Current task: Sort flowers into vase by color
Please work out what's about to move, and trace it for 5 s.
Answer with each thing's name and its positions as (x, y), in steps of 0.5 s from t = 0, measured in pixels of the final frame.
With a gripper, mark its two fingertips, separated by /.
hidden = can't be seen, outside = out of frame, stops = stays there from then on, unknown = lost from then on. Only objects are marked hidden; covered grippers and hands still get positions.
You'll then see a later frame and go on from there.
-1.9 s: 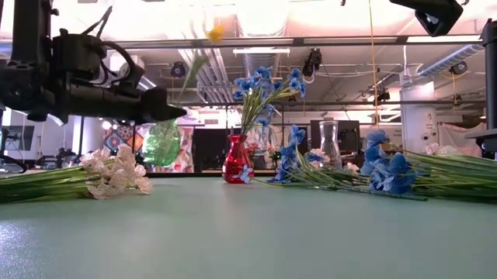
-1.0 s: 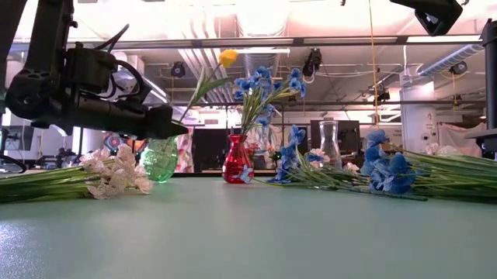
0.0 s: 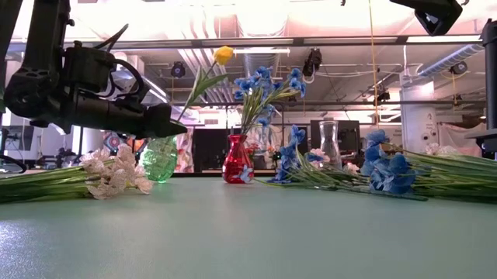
green glass vase: (161, 153) (169, 144) (162, 150) (161, 153) (159, 153) (156, 153) stops
yellow tulip: (189, 102) (195, 93) (191, 99) (192, 104) (191, 103) (176, 98) (156, 91) (159, 91) stops
robot's left gripper: (174, 131)/(181, 131) (186, 118)/(193, 117) (177, 128)/(183, 128) (176, 134)/(182, 134) (174, 135)/(183, 135) (166, 138)/(175, 138) (158, 141)/(168, 140) (157, 142)/(168, 141) (152, 147)/(170, 143) stops

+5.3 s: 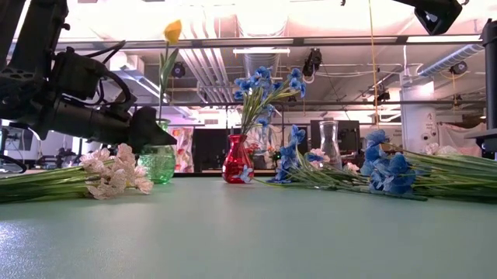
robot's left gripper: (158, 149)/(175, 143) (158, 146)/(175, 139) (160, 143)/(177, 137) (159, 140)/(178, 134) (159, 135)/(177, 126) (161, 125)/(177, 113) (162, 113)/(177, 101) (163, 112)/(176, 104) (161, 108)/(174, 99) (161, 110)/(170, 101) (155, 118)/(164, 114)

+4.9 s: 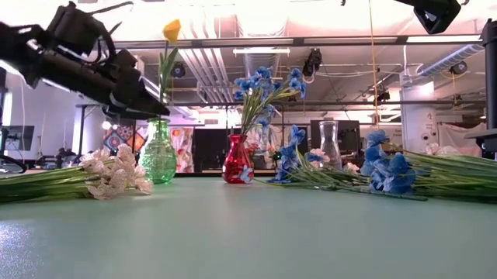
white flower bunch: (460, 161) (460, 161) (460, 161) (460, 161) (460, 161) (460, 161) (460, 161) (460, 161) (460, 161) (460, 161) (438, 151)
robot's left gripper: (158, 118)/(168, 113) (153, 113)/(161, 108) (119, 109)/(127, 92) (73, 64)/(69, 10) (70, 42)/outside (165, 25)/outside (209, 81)/(223, 67) (216, 75)/(229, 67) (213, 86)/(226, 85) (214, 88)/(227, 88) (213, 88)/(226, 89)
robot's right gripper: outside outside outside outside/(422, 22) (481, 44)/(488, 83) (495, 85)/outside outside (495, 162)/outside (493, 164)/outside outside outside

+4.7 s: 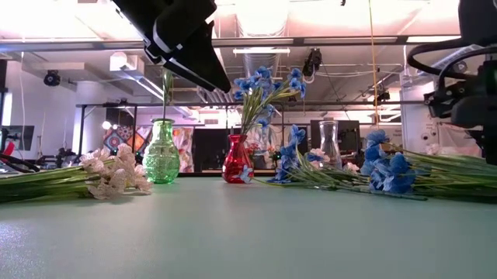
white flower bunch: (460, 161) (423, 144) (390, 68) (352, 33) (330, 18) (332, 33) (330, 49) (327, 60) (326, 66) (326, 78) (325, 90)
robot's left gripper: (214, 88)/(227, 88) (213, 89)/(226, 89) (218, 84)/(232, 82) (212, 80)/(220, 67) (181, 64)/(188, 54) (153, 49)/(162, 35) (149, 38)/(157, 21) stops
robot's right gripper: outside (482, 150)/(483, 150) (399, 70)/(399, 71) (353, 19)/(354, 19) (324, 23)/(325, 23) (335, 40)/(335, 40) (329, 53)/(330, 53) (325, 63)/(326, 63) (323, 68)/(324, 68) (319, 73)/(328, 75) (323, 82)/(340, 83)

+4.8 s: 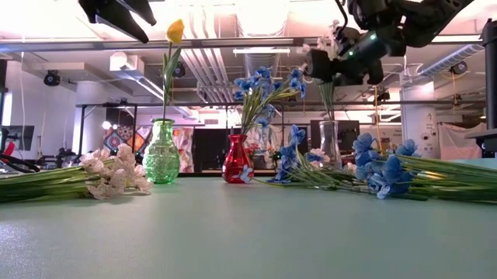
white flower bunch: (325, 87) (325, 94) (325, 99) stops
white flower bunch: (75, 178) (75, 178) (75, 178) (75, 178) (75, 178) (75, 178) (76, 179) (77, 179) (94, 145) (75, 57) (142, 7)
robot's left gripper: (148, 40)/(155, 24) (149, 41)/(157, 26) (145, 59)/(151, 43) (107, 77)/(109, 56) (64, 79)/(69, 55) outside outside outside outside (123, 38)/(123, 38) outside
robot's right gripper: (320, 80)/(333, 81) (329, 80)/(350, 82) (332, 82)/(352, 86) (349, 90)/(369, 94) (355, 82)/(367, 100) (364, 72)/(374, 94) (363, 72)/(373, 94) (364, 72)/(373, 94) (379, 63)/(383, 89) (395, 43)/(392, 72) (372, 1)/(359, 38)

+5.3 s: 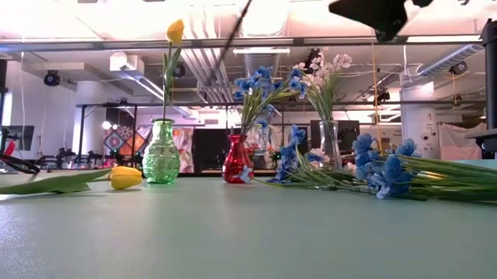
white flower bunch: (245, 9) (275, 22) (288, 26) (289, 24) (296, 19) (313, 11) (328, 24) (334, 43) (332, 55) (328, 64) (328, 67)
robot's left gripper: outside outside outside outside outside (234, 31)/(240, 16) (202, 55)/(207, 42) (197, 60)/(201, 48) stops
robot's right gripper: outside/(331, 7) outside outside outside outside outside (327, 16)/(328, 16) (333, 35)/(334, 35) (328, 46)/(329, 46) (323, 54)/(325, 54) (322, 57)/(327, 57)

